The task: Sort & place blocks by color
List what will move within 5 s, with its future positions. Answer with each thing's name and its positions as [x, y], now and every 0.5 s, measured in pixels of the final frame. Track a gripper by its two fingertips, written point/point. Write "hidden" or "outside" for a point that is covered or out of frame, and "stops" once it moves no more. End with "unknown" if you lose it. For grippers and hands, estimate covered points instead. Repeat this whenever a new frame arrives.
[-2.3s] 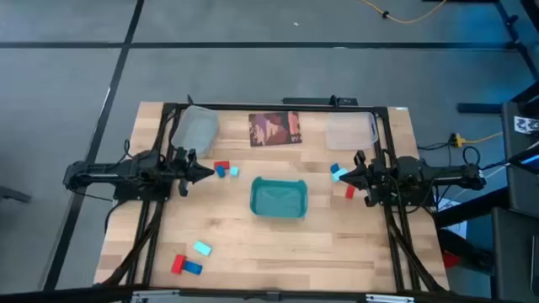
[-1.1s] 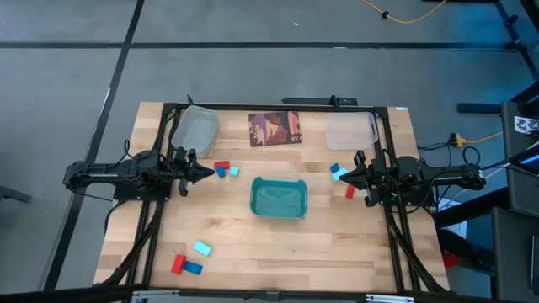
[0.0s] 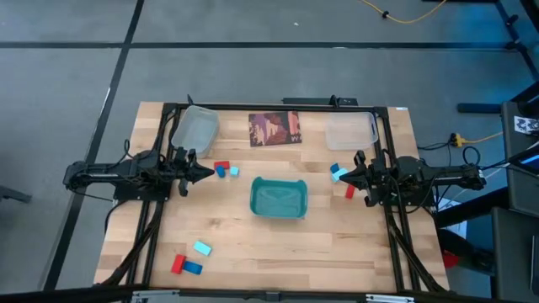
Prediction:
robot's right gripper: [340, 179]/[340, 178] [346, 169]/[345, 168] [365, 153]/[364, 152] [370, 138]/[364, 133] [342, 161]/[351, 159] [338, 169]/[350, 170] [334, 170]/[343, 175] [339, 167]/[349, 172] [341, 169]/[350, 175] [341, 173]/[350, 179] [342, 174]/[349, 179]

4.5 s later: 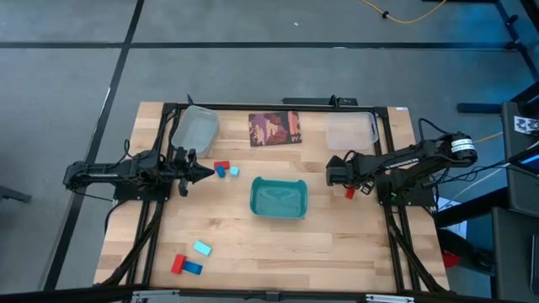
light blue rectangular block: hidden hidden hidden [318, 168] [311, 169] [306, 170] [306, 170] [308, 167] [308, 166] [316, 143] [322, 126]
robot's left gripper: [215, 174]/[215, 174] [215, 174]/[215, 174] [215, 174]/[215, 174] [215, 174]/[215, 174] [215, 174]/[215, 174] [215, 165]/[215, 165] [213, 154]/[213, 154] [239, 146]/[239, 151] [244, 149]/[243, 156] stops
robot's right gripper: [341, 173]/[350, 179] [342, 174]/[349, 179] [342, 167]/[349, 168] [322, 166]/[326, 163] [303, 166]/[302, 163] [303, 174]/[301, 169] [303, 172]/[301, 167] [305, 170]/[303, 165] [305, 169]/[302, 163] [297, 150]/[299, 146] [331, 128]/[338, 126]

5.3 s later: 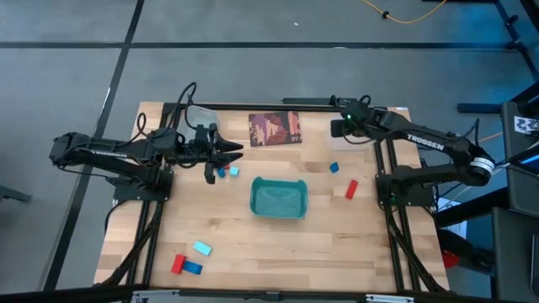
robot's right gripper: [344, 127]/[351, 126] [343, 132]/[349, 132] [339, 136]/[346, 136] [338, 135]/[345, 135] [337, 135]/[347, 135] [337, 128]/[352, 128] [324, 115]/[331, 110] [317, 168]/[311, 149] [312, 167]/[308, 151] [310, 157]/[310, 156] [310, 157]/[310, 157]

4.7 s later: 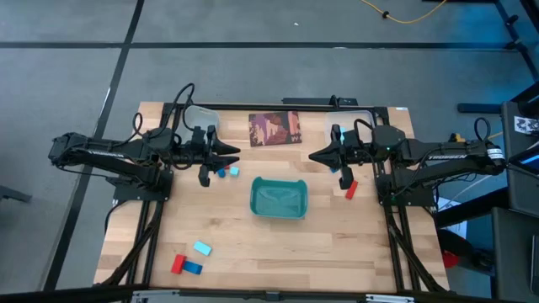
light blue rectangular block: [202, 248] hidden hidden hidden hidden hidden hidden hidden hidden [264, 136] [267, 139]
robot's left gripper: [240, 151]/[240, 158] [238, 177]/[236, 184] [211, 228]/[208, 238] [207, 243]/[202, 256] [204, 241]/[199, 254] [201, 240]/[196, 252] [203, 240]/[198, 248] [198, 234]/[195, 240] [221, 178]/[222, 185] [252, 137]/[253, 143] [280, 155]/[280, 162]

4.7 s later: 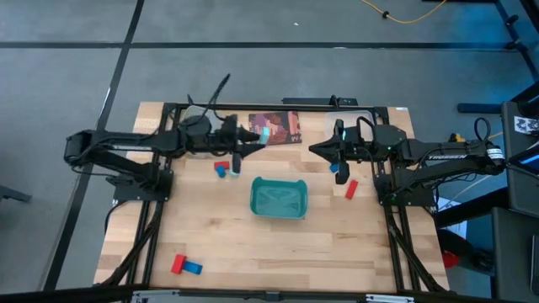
light blue rectangular block: [264, 136] [269, 141] [275, 146] [280, 150] [280, 150] [280, 150] [285, 149] [309, 143] [333, 136] hidden hidden
robot's left gripper: [266, 140]/[266, 146] [281, 153]/[281, 160] [281, 152]/[281, 159] [281, 154]/[281, 160] [281, 153]/[281, 160] [281, 153]/[281, 160] [281, 150]/[281, 160] [269, 143]/[270, 155] [242, 135]/[243, 146] [227, 133]/[228, 143] [227, 131]/[228, 142]
robot's right gripper: [309, 149]/[309, 148] [307, 150]/[307, 149] [302, 155]/[301, 150] [283, 160]/[283, 143] [278, 157]/[278, 142] [278, 153]/[278, 146] [278, 153]/[278, 147] [285, 153]/[285, 146] [328, 145]/[330, 138] [344, 139]/[346, 133] [345, 118]/[349, 115]

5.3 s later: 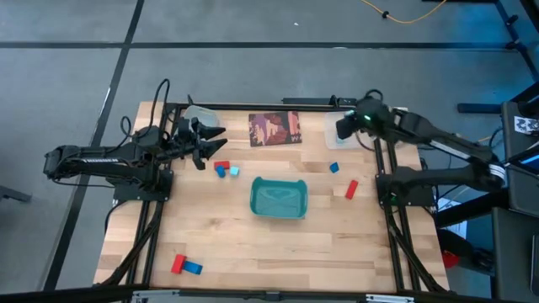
robot's left gripper: [226, 129]/[227, 140] [226, 129]/[227, 139] [225, 129]/[227, 139] [225, 127]/[227, 136] [224, 126]/[226, 136] [224, 126]/[227, 136] [225, 128]/[227, 138] [228, 137]/[227, 148] [232, 139]/[234, 148] [235, 169]/[233, 181] [238, 171]/[233, 182]
robot's right gripper: [346, 118]/[352, 115] [352, 127]/[358, 126] [349, 133]/[355, 133] [348, 133]/[355, 133] [347, 134]/[358, 133] [342, 122]/[354, 119] [324, 144]/[327, 135] [318, 164]/[316, 150] stops

